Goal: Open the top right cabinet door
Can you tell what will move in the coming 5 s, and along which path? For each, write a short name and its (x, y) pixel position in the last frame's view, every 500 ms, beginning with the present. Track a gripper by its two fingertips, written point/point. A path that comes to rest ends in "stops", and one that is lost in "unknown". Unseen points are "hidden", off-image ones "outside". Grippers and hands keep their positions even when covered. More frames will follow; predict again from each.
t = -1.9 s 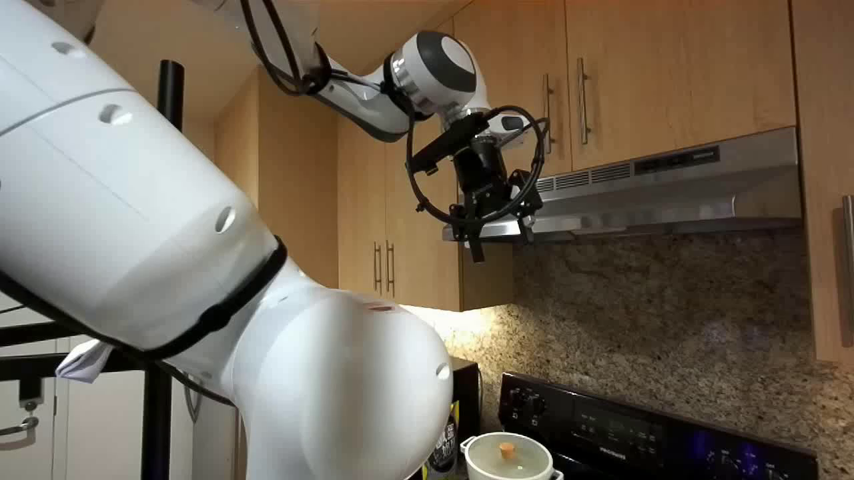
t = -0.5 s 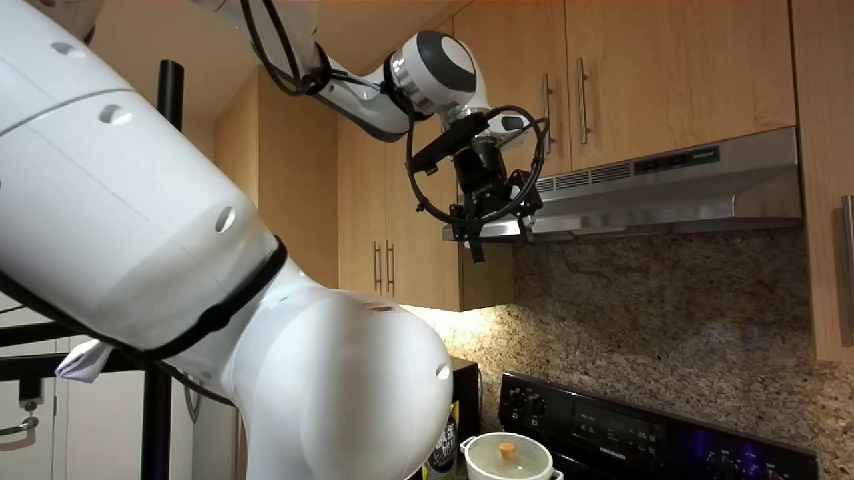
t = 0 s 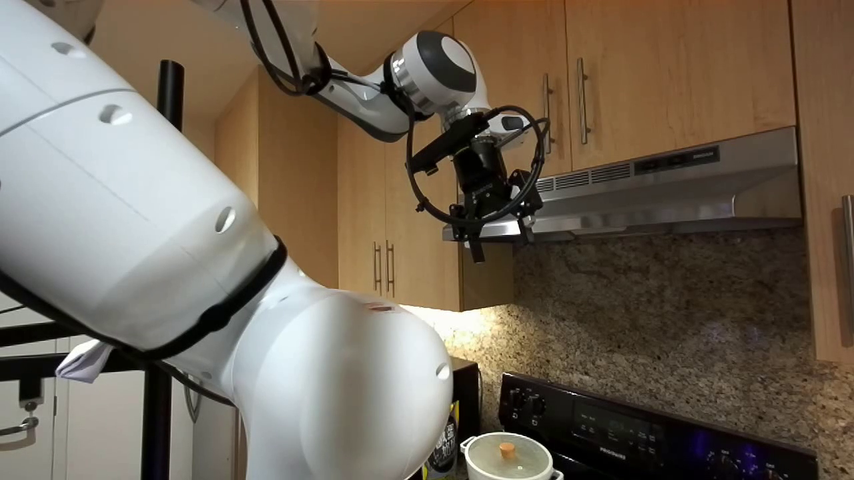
gripper: (530, 245)/(484, 262) (530, 245)/(484, 262) (527, 238)/(482, 255) (514, 210)/(472, 230) (514, 170)/(476, 196) (514, 165)/(478, 190) (524, 144)/(496, 167) (525, 125)/(501, 147) (525, 115)/(501, 138) (532, 105)/(509, 125) (542, 116)/(516, 132)

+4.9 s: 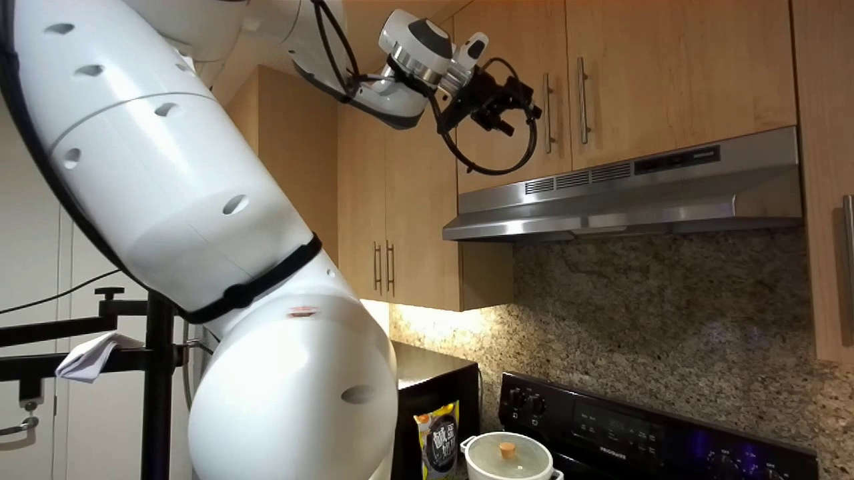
gripper: (539, 116)/(515, 132) (555, 123)/(529, 141) (558, 116)/(532, 134) (581, 99)/(556, 119) (587, 106)/(564, 126) (588, 95)/(567, 116) (587, 85)/(568, 106) (599, 78)/(580, 99) (605, 88)/(586, 107) (620, 99)/(600, 116) (619, 98)/(598, 114)

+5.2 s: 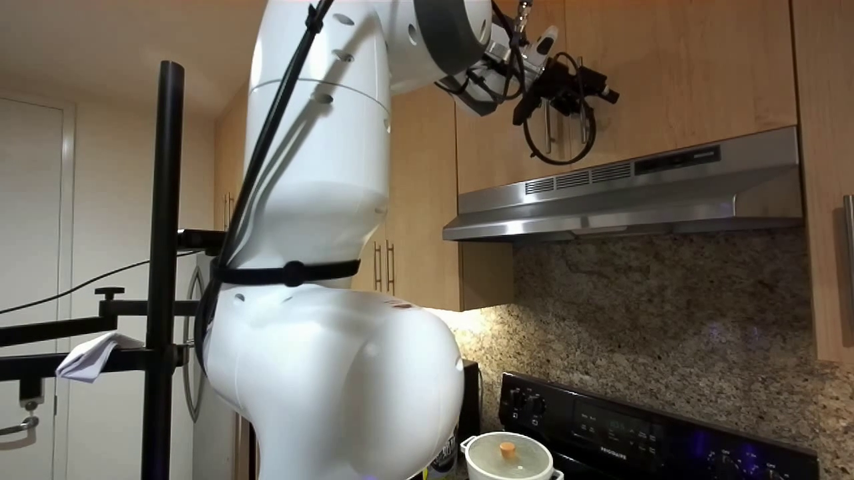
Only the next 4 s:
wooden cabinet door with metal handle: (679, 72) (679, 72) (678, 71) (677, 70) (676, 68) (674, 66) (673, 63) (676, 58) (682, 53)
gripper: (617, 98)/(597, 113) (612, 95)/(591, 107) (606, 67)/(584, 80) (608, 58)/(587, 72) (607, 56)/(586, 69) (609, 47)/(583, 63) (614, 29)/(582, 49) outside/(589, 22) outside

